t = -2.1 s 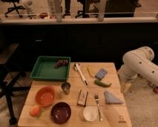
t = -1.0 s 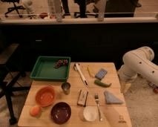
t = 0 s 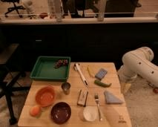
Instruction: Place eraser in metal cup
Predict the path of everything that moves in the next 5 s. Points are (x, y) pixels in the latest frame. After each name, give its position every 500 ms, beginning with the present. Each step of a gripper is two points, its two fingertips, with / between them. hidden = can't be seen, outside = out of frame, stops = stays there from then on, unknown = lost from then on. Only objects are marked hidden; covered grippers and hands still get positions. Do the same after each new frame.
robot's right gripper: (122, 92)/(117, 74) (118, 92)/(104, 77) (113, 92)/(96, 80) (111, 91)/(92, 83) (110, 91)/(92, 83) (104, 91)/(85, 85) (100, 90)/(82, 85) (98, 89)/(81, 83) (93, 90)/(76, 85) (91, 91)/(75, 87) (91, 91)/(75, 87)

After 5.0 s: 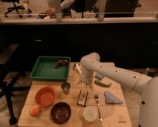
whiteboard eraser: (83, 98) (83, 98) (83, 98) (83, 98) (83, 98) (83, 95) (83, 89) (81, 87) (80, 86) (79, 85) (75, 85)
robot's right gripper: (91, 91)/(75, 87) (89, 92)/(73, 88) (90, 94)/(74, 90) (89, 96)/(77, 93) (85, 96)/(81, 95) (84, 94)/(83, 94) (83, 86)/(82, 86) (81, 84)/(80, 84) (80, 83)/(79, 83) (79, 83)/(78, 83) (74, 83)/(73, 83)

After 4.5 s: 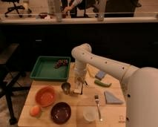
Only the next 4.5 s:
whiteboard eraser: (79, 85) (75, 85) (71, 85) (69, 85) (67, 85) stops
robot's right gripper: (79, 83)/(78, 83) (74, 83)/(73, 83) (71, 82)/(70, 82) (68, 82)/(67, 83) (67, 83)/(66, 83) (66, 83)/(65, 83) (68, 83)/(63, 84) (72, 82)/(59, 84) (74, 82)/(57, 84) (74, 82)/(57, 84)

